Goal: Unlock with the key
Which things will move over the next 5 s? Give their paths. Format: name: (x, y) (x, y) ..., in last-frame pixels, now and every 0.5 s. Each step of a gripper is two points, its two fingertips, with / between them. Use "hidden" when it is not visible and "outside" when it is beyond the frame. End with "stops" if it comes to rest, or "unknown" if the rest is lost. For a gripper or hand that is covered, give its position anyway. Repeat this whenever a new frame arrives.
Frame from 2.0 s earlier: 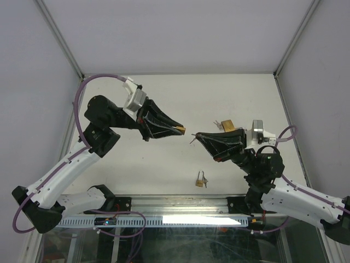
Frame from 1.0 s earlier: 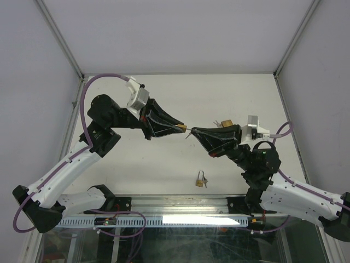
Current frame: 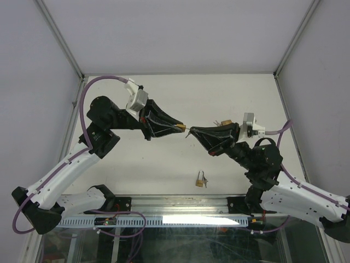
small brass padlock: (177, 127) (177, 129) (175, 132) (174, 135) (175, 137) (176, 137) (177, 137) (176, 137) (175, 135) (173, 136) (171, 144)
small silver keys on a ring: (189, 131) (189, 135) (188, 138) (191, 141) (191, 143) (189, 143) (190, 144) (189, 143) (185, 140) (182, 142) (179, 150)
robot's left gripper: (183, 126)/(183, 129) (183, 128)/(183, 130) (182, 133)/(182, 135) (180, 136)/(179, 138) (181, 138)/(180, 140) (181, 138)/(181, 140) (182, 138)/(182, 140) (182, 138)/(182, 140) (182, 136)/(181, 138) (181, 136)/(181, 138) (179, 145)/(178, 147)
robot's right gripper: (190, 129)/(190, 128) (189, 132)/(189, 132) (188, 136)/(188, 135) (188, 138)/(188, 138) (193, 139)/(194, 138) (189, 140)/(189, 139) (190, 141)/(190, 140) (188, 140)/(188, 140) (185, 139)/(185, 139) (179, 139)/(179, 139) (176, 149)/(176, 149)

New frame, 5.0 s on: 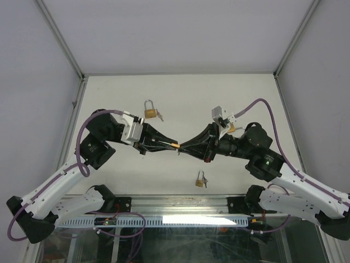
robot's left gripper: (179, 145)/(178, 147) (177, 148)/(176, 151) (180, 147)/(180, 148) (180, 146)/(179, 148) (180, 147)/(180, 148) (180, 146)/(180, 148) (180, 146)/(180, 148) (180, 144)/(180, 147) (179, 135)/(177, 159) (170, 133)/(170, 142) (170, 144)/(169, 145)
robot's right gripper: (176, 149)/(176, 148) (175, 152)/(175, 152) (177, 161)/(179, 145) (175, 159)/(177, 144) (175, 156)/(176, 147) (175, 153)/(175, 149) (174, 152)/(174, 149) (174, 150)/(175, 148) (177, 146)/(177, 143) (179, 149)/(179, 147) (178, 149)/(179, 147)

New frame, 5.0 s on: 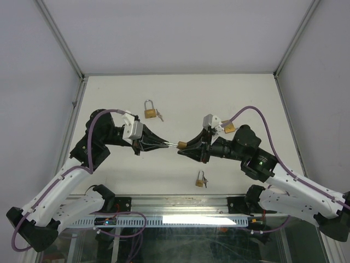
small brass padlock: (177, 145) (174, 142) hidden hidden hidden hidden hidden hidden (128, 144) stops
small silver keys on a ring: hidden (186, 148) hidden hidden hidden (125, 131) (129, 134) stops
robot's left gripper: (169, 144)/(169, 145) (165, 141)/(165, 142) (158, 146)/(158, 147) (147, 142)/(148, 143) (114, 134)/(115, 135) (121, 143)/(121, 143) (123, 140)/(125, 154) (131, 141)/(136, 159) (126, 128)/(142, 131) (130, 126)/(146, 122) (134, 101)/(150, 95)
robot's right gripper: (178, 150)/(178, 147) (176, 145)/(176, 144) (178, 143)/(182, 142) (190, 144)/(199, 140) (193, 147)/(203, 142) (192, 147)/(202, 143) (192, 147)/(202, 143) (194, 146)/(204, 141) (204, 136)/(220, 133) (201, 126)/(217, 124) (198, 129)/(213, 129)

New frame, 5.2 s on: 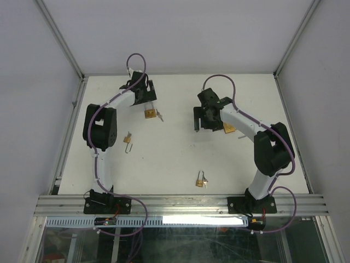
large brass padlock: (150, 110) (149, 111) (147, 115) (147, 124) (147, 134) (147, 136) (147, 136) (147, 136) (148, 136) (149, 135) (151, 136)
robot's left gripper: (137, 103)/(154, 99) (142, 105)/(154, 102) (142, 113)/(152, 111) (140, 123)/(149, 122) (139, 137)/(155, 135) (143, 116)/(158, 124) (144, 103)/(150, 110) (145, 122)/(150, 128) (147, 125)/(148, 125) (145, 123)/(146, 123) (144, 122)/(145, 123)
robot's right gripper: (198, 130)/(213, 130) (199, 132)/(214, 131) (202, 133)/(217, 132) (205, 135)/(220, 135) (203, 138)/(219, 138) (197, 138)/(211, 137) (182, 128)/(193, 127) (181, 129)/(192, 127) (182, 129)/(193, 128) (170, 127)/(180, 126) (153, 135)/(158, 133)

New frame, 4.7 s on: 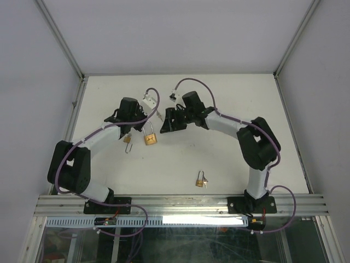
large brass padlock: (150, 135) (152, 136) (153, 138) (162, 138) (166, 145) (163, 148) (163, 148) (158, 149) (150, 148) (147, 145) (146, 145)
robot's left gripper: (144, 122)/(145, 122) (145, 122)/(145, 123) (146, 120)/(148, 122) (148, 105)/(149, 123) (154, 122)/(149, 137) (158, 131)/(155, 142) (158, 138)/(157, 140) (154, 137)/(154, 139) (141, 144)/(140, 146) (148, 132)/(147, 133) (146, 137)/(145, 139)
robot's right gripper: (160, 131)/(168, 130) (149, 132)/(153, 130) (150, 132)/(150, 132) (157, 124)/(157, 123) (165, 139)/(165, 139) (160, 144)/(160, 143) (158, 142)/(158, 142) (154, 141)/(154, 140) (148, 129)/(149, 123) (158, 110)/(163, 107) (158, 112)/(162, 110)

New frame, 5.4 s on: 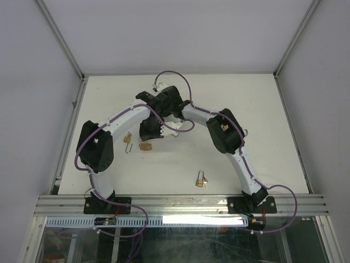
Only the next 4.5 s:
larger silver keys on a ring: hidden hidden (170, 100) (176, 108) (176, 113) (177, 115) (178, 117) (179, 122) (180, 127) (180, 132)
robot's left gripper: (144, 139)/(144, 141) (150, 129)/(149, 143) (159, 110)/(163, 128) (164, 99)/(167, 118) (172, 106)/(171, 116) (173, 110)/(173, 111) (174, 115)/(174, 116) (176, 126)/(176, 126) (177, 129)/(177, 130) (176, 129)/(176, 130)
robot's right gripper: (159, 112)/(161, 111) (162, 114)/(162, 113) (173, 98)/(173, 98) (179, 107)/(180, 106) (178, 109)/(178, 109) (177, 109)/(177, 109) (175, 115)/(179, 107) (179, 124)/(181, 111) (177, 129)/(177, 121) (177, 127)/(177, 126)

